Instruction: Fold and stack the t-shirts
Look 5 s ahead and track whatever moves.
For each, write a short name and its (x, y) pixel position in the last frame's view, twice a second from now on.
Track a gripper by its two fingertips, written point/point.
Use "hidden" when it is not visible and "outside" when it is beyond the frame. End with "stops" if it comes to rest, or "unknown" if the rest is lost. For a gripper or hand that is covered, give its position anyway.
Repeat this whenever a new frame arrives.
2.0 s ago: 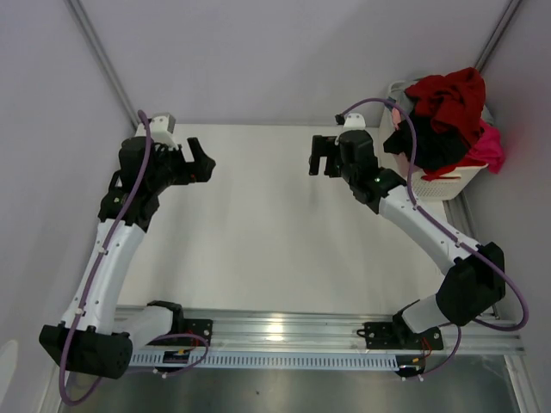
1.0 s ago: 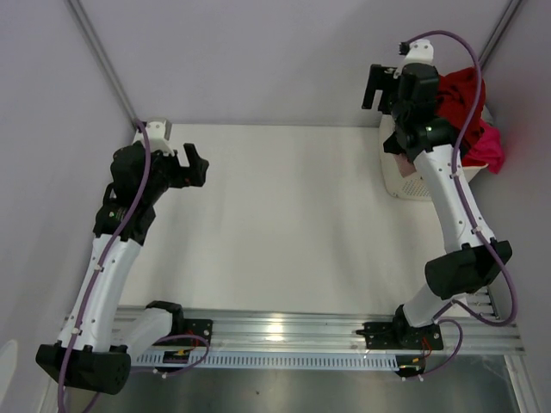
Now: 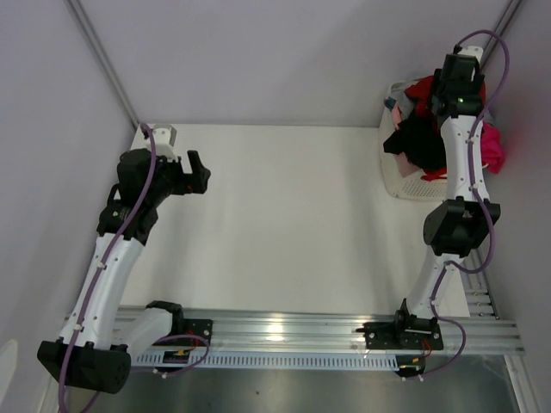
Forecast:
dark red t-shirt: (451, 102) (449, 100) (418, 67) (342, 64) (295, 148) (283, 227) (285, 234) (285, 234) (285, 234) (285, 229) (285, 220)
robot's left gripper: (178, 170)/(208, 171) (184, 170)/(214, 172) (197, 171)/(224, 174) (191, 169)/(219, 172) (168, 161)/(200, 161) (167, 168)/(199, 168) (182, 194)/(211, 194) (193, 191)/(220, 191) (197, 208)/(223, 207) (236, 219)/(257, 227) (275, 229)/(299, 237)
robot's right gripper: (442, 103)/(465, 107) (456, 96)/(456, 96) (461, 35)/(462, 35) outside (316, 112)/(316, 112) (285, 193)/(285, 193) (269, 192)/(292, 179) (297, 210)/(319, 203) (277, 211)/(286, 208) (275, 178)/(275, 178) (273, 168)/(273, 168)

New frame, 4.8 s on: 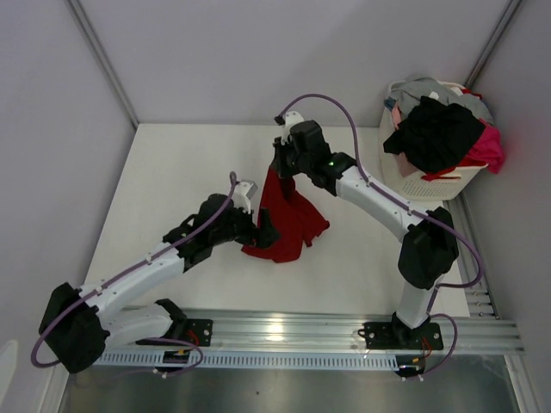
dark red t-shirt: (285, 220) (285, 220) (287, 218) (255, 168) (247, 129) (248, 156) (259, 223) (268, 245) (270, 245) (275, 241) (286, 233)
robot's left gripper: (257, 227)/(280, 235) (287, 228)/(313, 233) (296, 235)/(296, 235) (225, 150)/(225, 150) (185, 94)/(185, 94) (187, 100)/(187, 100) (253, 178)/(254, 180) (235, 213)/(257, 225) (212, 260)/(238, 258) (221, 256)/(246, 257) (268, 244)/(290, 246)
robot's right gripper: (272, 166)/(272, 166) (275, 168)/(275, 168) (286, 163)/(286, 163) (295, 108)/(295, 108) (305, 58)/(305, 58) (303, 87)/(303, 87) (325, 225)/(325, 225) (309, 183)/(337, 180) (265, 232)/(285, 217) (286, 218)/(286, 218) (336, 187)/(336, 187)

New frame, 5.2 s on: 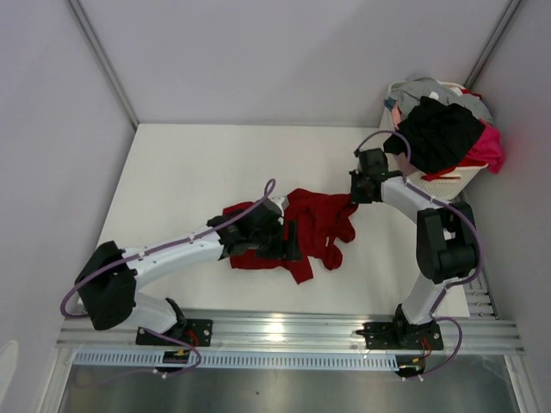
dark red t-shirt: (291, 230) (295, 225) (295, 225) (302, 219) (293, 212) (291, 220) (291, 220) (288, 216) (288, 217) (288, 208) (283, 172)
robot's left gripper: (280, 256)/(301, 257) (289, 283)/(310, 285) (306, 277)/(312, 277) (267, 226)/(267, 226) (229, 178)/(229, 178) (235, 190)/(235, 190) (237, 192)/(237, 192) (237, 193)/(237, 193) (238, 194)/(238, 194) (237, 194)/(237, 194) (178, 94)/(178, 94)
robot's right gripper: (354, 200)/(354, 200) (358, 194)/(358, 194) (356, 192)/(356, 192) (360, 193)/(360, 193) (363, 211)/(363, 211) (322, 190)/(349, 188) (325, 249)/(348, 246) (322, 229)/(342, 227) (322, 225)/(342, 224) (332, 224)/(332, 224) (374, 90)/(374, 90)

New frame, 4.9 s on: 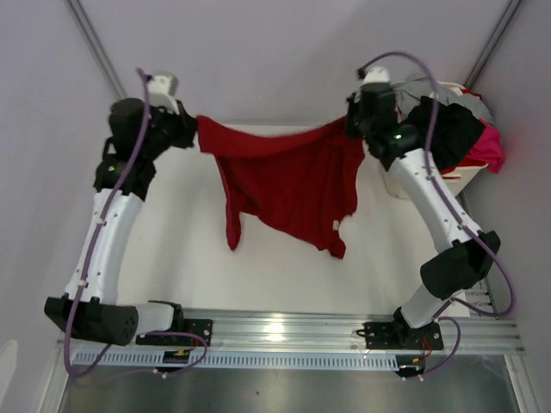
dark red t-shirt: (285, 180) (274, 145) (269, 153) (279, 214) stops
robot's left gripper: (199, 121)/(199, 121) (156, 72)/(156, 72) (163, 142)/(163, 142) (204, 247)/(204, 247) (216, 205)/(216, 205) (191, 208)/(210, 196) (206, 195)/(222, 193) (209, 175)/(226, 183) (211, 178)/(226, 185) (217, 184)/(231, 189) (224, 189)/(228, 190)
robot's right gripper: (350, 120)/(350, 120) (411, 28)/(411, 28) (374, 80)/(374, 80) (327, 188)/(327, 188) (310, 179)/(310, 179) (313, 181)/(313, 181) stops

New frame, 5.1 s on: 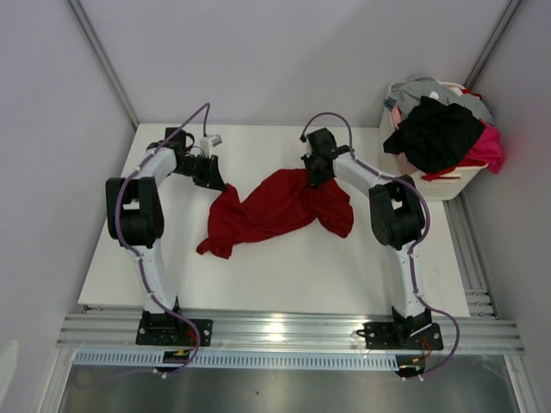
dark red t-shirt: (279, 210) (279, 210) (271, 207) (271, 207) (271, 207) (271, 205) (268, 127) (271, 118) (285, 139) (294, 201) (269, 246)
robot's left gripper: (226, 189)/(227, 190) (226, 190)/(226, 190) (199, 176)/(199, 176) (201, 179)/(201, 179) (203, 180)/(203, 180) (203, 180)/(203, 180) (164, 82)/(164, 82) (130, 78)/(130, 78) (106, 104)/(106, 104) (91, 139)/(91, 139) (162, 172)/(162, 172)
robot's right gripper: (314, 183)/(314, 183) (311, 183)/(319, 182) (325, 191)/(351, 187) (322, 192)/(339, 188) (321, 185)/(336, 182) (334, 181)/(334, 181) (383, 44)/(383, 44) (400, 36)/(400, 36) (442, 32)/(442, 32) (455, 52)/(455, 52) (337, 158)/(337, 158)

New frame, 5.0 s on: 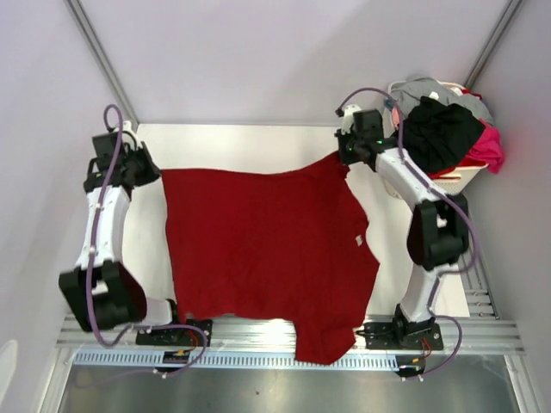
dark red t-shirt: (269, 248) (266, 230) (259, 202) (259, 205) (259, 210) (258, 222) stops
robot's left gripper: (160, 172)/(160, 172) (170, 148)/(170, 148) (168, 130)/(168, 130) (178, 142)/(178, 142) (175, 151)/(175, 151) (163, 163)/(163, 163) (161, 179)/(161, 179) (147, 163)/(166, 177) (118, 152)/(144, 144) (130, 221)/(153, 202) (156, 203)/(166, 193)
robot's right gripper: (339, 157)/(339, 157) (317, 143)/(317, 143) (318, 117)/(318, 117) (321, 130)/(321, 130) (324, 135)/(324, 135) (330, 170)/(330, 170) (332, 188)/(332, 188) (320, 190)/(342, 183) (328, 190)/(354, 186) (328, 240)/(354, 244) (335, 185)/(350, 189)

